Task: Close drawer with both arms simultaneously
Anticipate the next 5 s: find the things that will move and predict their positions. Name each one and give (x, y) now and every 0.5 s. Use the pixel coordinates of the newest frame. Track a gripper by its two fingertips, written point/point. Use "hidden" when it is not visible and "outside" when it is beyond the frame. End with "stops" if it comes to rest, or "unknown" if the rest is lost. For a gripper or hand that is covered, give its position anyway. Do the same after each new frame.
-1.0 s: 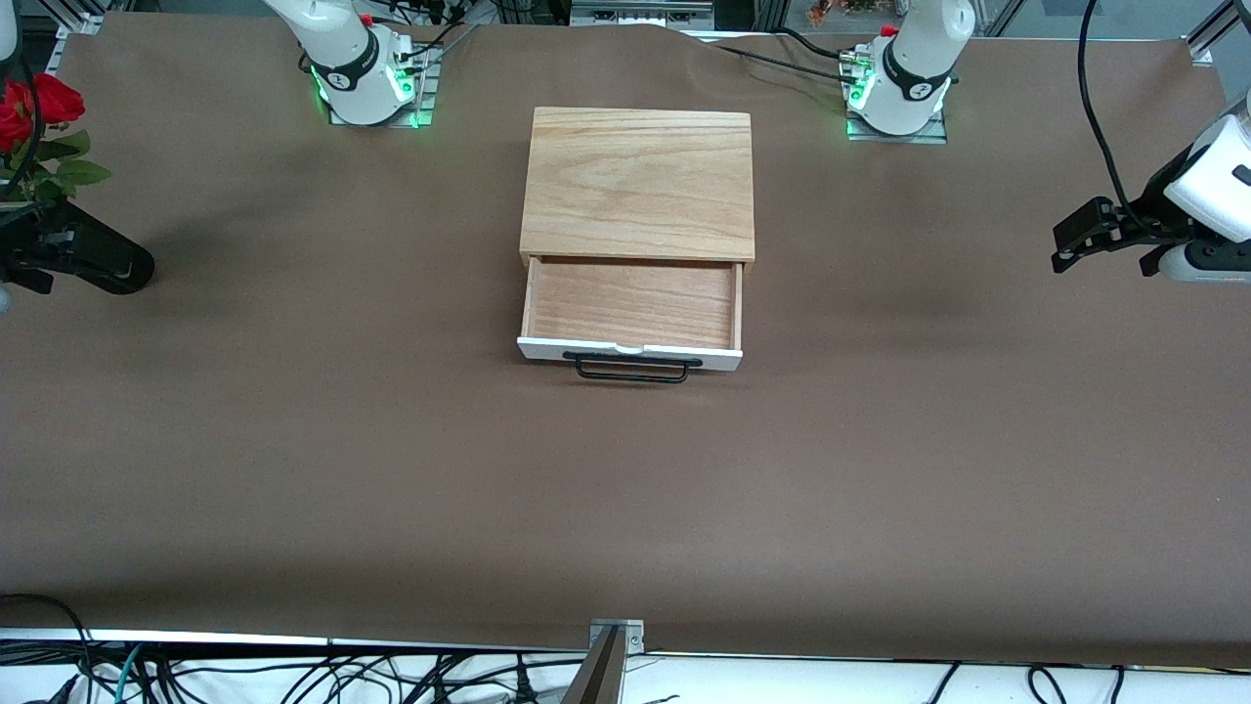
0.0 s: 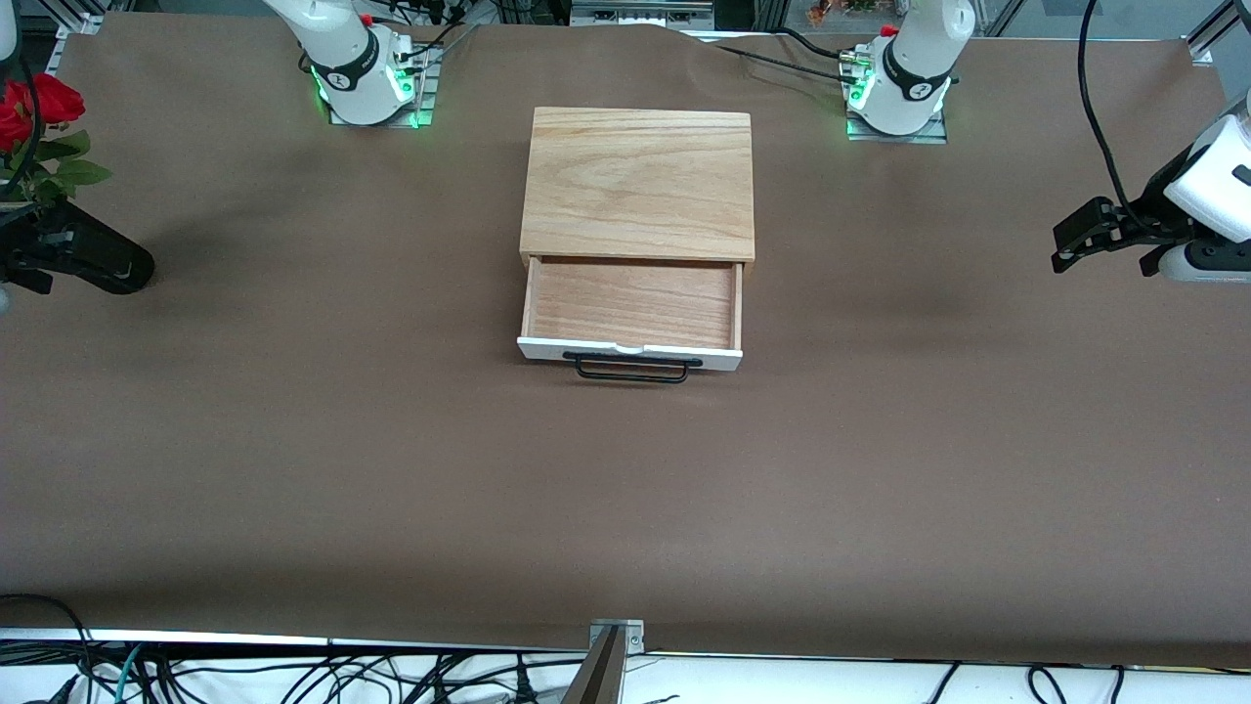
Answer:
robot's left gripper: (1055, 265)/(1137, 268) (1055, 265)/(1137, 268) (1052, 268)/(1133, 271) (1045, 273)/(1125, 276) (1040, 272)/(1120, 275) (964, 271)/(1037, 283) (827, 338)/(887, 357) (721, 371)/(774, 390) (687, 365)/(737, 386) (681, 363)/(731, 384) (681, 355)/(731, 375)
robot's right gripper: (53, 288)/(135, 284) (54, 288)/(135, 285) (56, 290)/(137, 286) (56, 290)/(137, 286) (56, 290)/(137, 287) (115, 309)/(186, 302) (306, 387)/(366, 369) (440, 421)/(496, 401) (502, 404)/(554, 384) (539, 384)/(590, 363) (543, 374)/(594, 355)

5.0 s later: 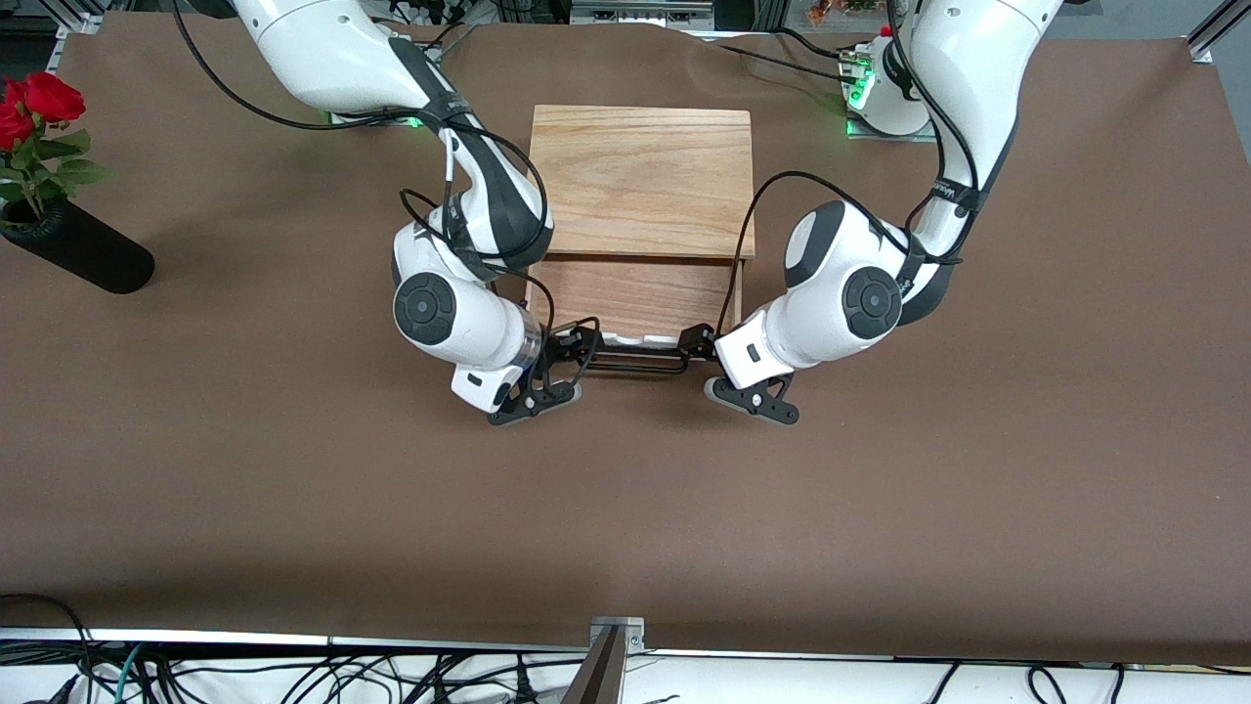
white-fronted wooden drawer: (631, 299) (633, 273) (635, 243) (635, 224) stops
robot's left gripper: (681, 355)/(731, 375) (683, 328)/(731, 348) (686, 290)/(733, 311) (690, 266)/(737, 287) (693, 266)/(739, 287) (742, 289)/(791, 309) (875, 340)/(933, 358) (983, 359)/(1054, 375) (1004, 276)/(1079, 288) stops
robot's right gripper: (543, 374)/(594, 355) (546, 349)/(597, 330) (553, 320)/(602, 298) (554, 296)/(602, 273) (554, 295)/(602, 272) (554, 304)/(605, 278) (460, 352)/(516, 331) (282, 378)/(338, 370) (159, 372)/(230, 370) (88, 325)/(170, 325) (78, 309)/(158, 312)

